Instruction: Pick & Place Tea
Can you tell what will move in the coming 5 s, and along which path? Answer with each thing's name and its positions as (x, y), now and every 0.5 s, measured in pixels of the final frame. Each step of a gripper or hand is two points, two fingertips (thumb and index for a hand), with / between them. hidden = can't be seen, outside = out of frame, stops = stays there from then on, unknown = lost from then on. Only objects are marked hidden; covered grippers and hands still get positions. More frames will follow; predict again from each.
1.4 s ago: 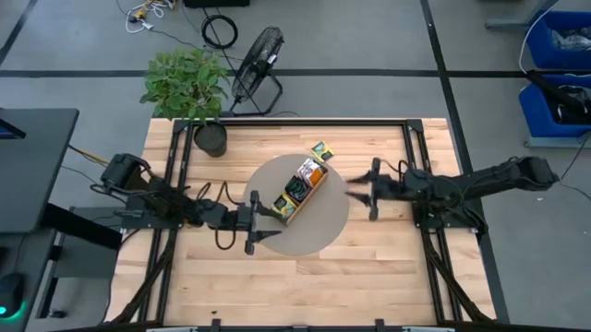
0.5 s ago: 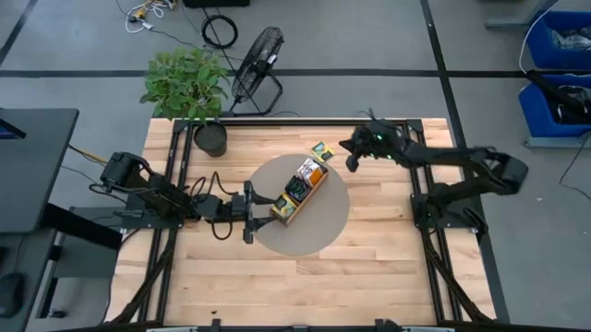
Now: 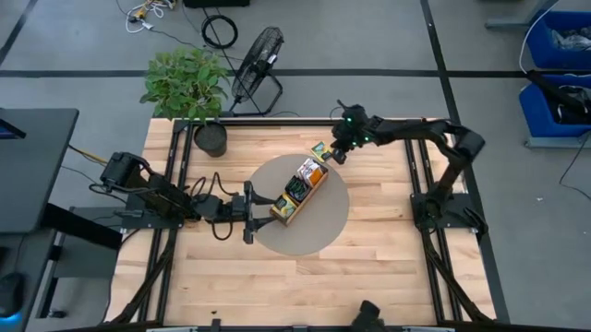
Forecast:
yellow-green tea packet: (322, 151) (322, 151) (321, 150) (328, 154) (339, 164) (354, 184) (355, 186) (356, 188) (357, 188) (357, 188) (356, 193)
robot's right gripper: (331, 147)/(331, 147) (332, 153)/(332, 153) (331, 155)/(331, 155) (340, 162)/(340, 162) (352, 172)/(352, 172) (365, 188)/(365, 188) (360, 200)/(360, 200) (354, 207)/(356, 196) (354, 204)/(357, 192) (353, 200)/(354, 192) (355, 198)/(355, 198)

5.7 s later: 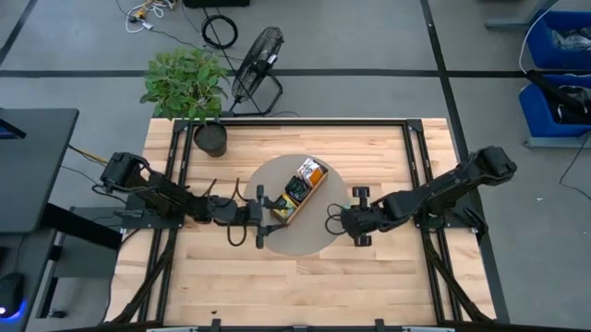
yellow-green tea packet: (352, 210) hidden hidden hidden (315, 206) (314, 204) (310, 203) (298, 195) (288, 196) stops
robot's left gripper: (289, 208)/(289, 224) (298, 210)/(298, 226) (305, 208)/(305, 224) (316, 203)/(317, 216) (318, 205)/(318, 218) (318, 203)/(318, 211) (314, 205)/(314, 205) (292, 192)/(292, 192) (283, 198)/(283, 198) (279, 200)/(279, 200) (277, 198)/(277, 198)
robot's right gripper: (347, 215)/(347, 215) (342, 217)/(342, 217) (328, 219)/(328, 219) (326, 215)/(326, 215) (320, 209)/(320, 209) (318, 210)/(318, 210) (316, 214)/(315, 210) (330, 215)/(330, 209) (334, 209)/(334, 204) stops

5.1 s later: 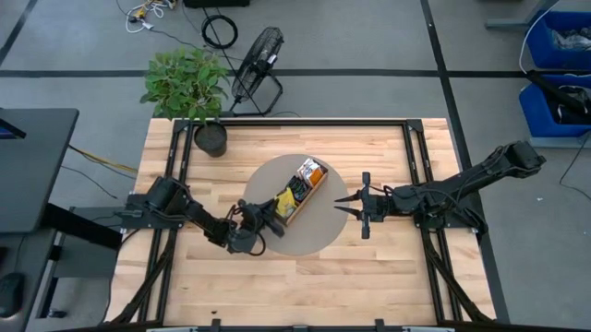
robot's left gripper: (277, 198)/(278, 199) (280, 203)/(284, 207) (299, 219)/(301, 224) (306, 216)/(306, 220) (276, 195)/(276, 198) (255, 189)/(255, 192) (250, 190)/(250, 193) (242, 190)/(242, 193) (235, 195)/(235, 199) (234, 200)/(234, 203) (234, 204)/(233, 206)
robot's right gripper: (334, 207)/(334, 202) (334, 207)/(334, 202) (335, 215)/(334, 210) (343, 220)/(342, 215) (351, 214)/(350, 209) (354, 213)/(353, 208) (356, 208)/(356, 203) (362, 206)/(362, 201) (370, 212)/(369, 207) (375, 216)/(373, 211) (374, 215)/(373, 209)

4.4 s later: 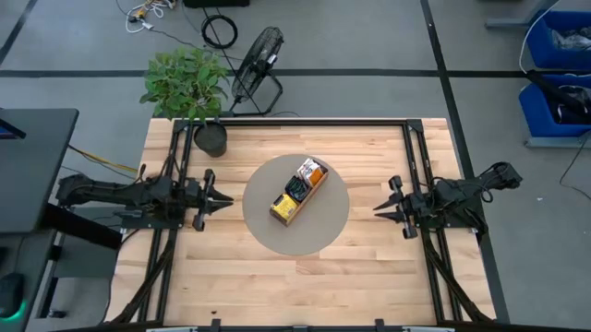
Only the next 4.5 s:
human hand: outside outside outside outside outside outside outside (0, 306)/(2, 288) (0, 299)/(4, 282) (0, 291)/(6, 276)

